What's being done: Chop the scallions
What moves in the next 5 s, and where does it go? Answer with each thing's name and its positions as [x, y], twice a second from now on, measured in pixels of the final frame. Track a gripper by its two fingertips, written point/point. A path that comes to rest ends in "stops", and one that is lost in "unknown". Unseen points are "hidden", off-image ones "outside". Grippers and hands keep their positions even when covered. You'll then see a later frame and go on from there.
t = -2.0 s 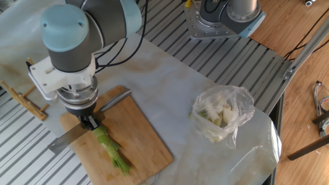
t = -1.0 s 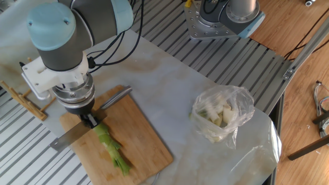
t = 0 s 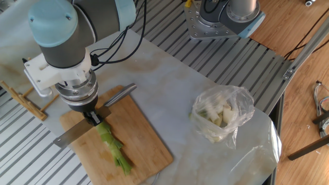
steel knife: [92, 120] [93, 121] [93, 121] [93, 121] [94, 122] [94, 122] [93, 123] [90, 125] [88, 125] [83, 131] [82, 132]
gripper: [92, 120]/[92, 120] [92, 122]/[92, 121] [91, 122]/[91, 122] [92, 122]/[91, 122] [94, 123]/[94, 122] [93, 124]/[93, 123] [90, 124]/[90, 124] [89, 125]/[89, 125] [85, 129]/[85, 129] [83, 130]/[82, 130] [82, 132]/[82, 131]

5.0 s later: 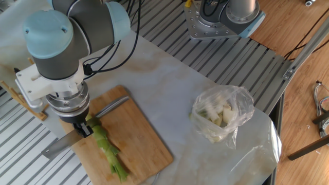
steel knife: [82, 132] [84, 130] [87, 128] [91, 124] [90, 124] [86, 122] [89, 131] [90, 134] [90, 135] [90, 137] [90, 139]
gripper: [82, 132]/[82, 132] [84, 130]/[84, 130] [86, 128]/[86, 128] [91, 125]/[91, 125] [90, 125]/[90, 124] [88, 123]/[87, 123] [87, 127]/[87, 127] [91, 136]/[90, 135] [90, 135]/[90, 135] [88, 136]/[88, 136] [90, 139]/[89, 139]

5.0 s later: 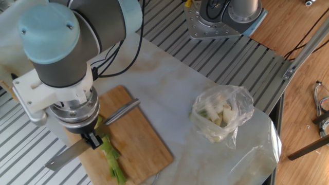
steel knife: [90, 139] [93, 142] [94, 144] stops
gripper: [90, 139]/[90, 139] [92, 143]/[92, 143] [93, 145]/[93, 145] stops

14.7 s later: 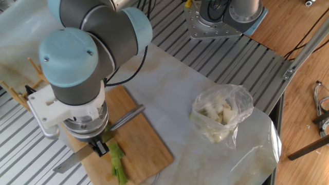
steel knife: [97, 142] [102, 149] [107, 155] [112, 161] stops
gripper: [95, 144]/[95, 143] [100, 152]/[100, 151] [106, 160]/[106, 160] [109, 163]/[109, 163] [110, 162]/[110, 162] stops

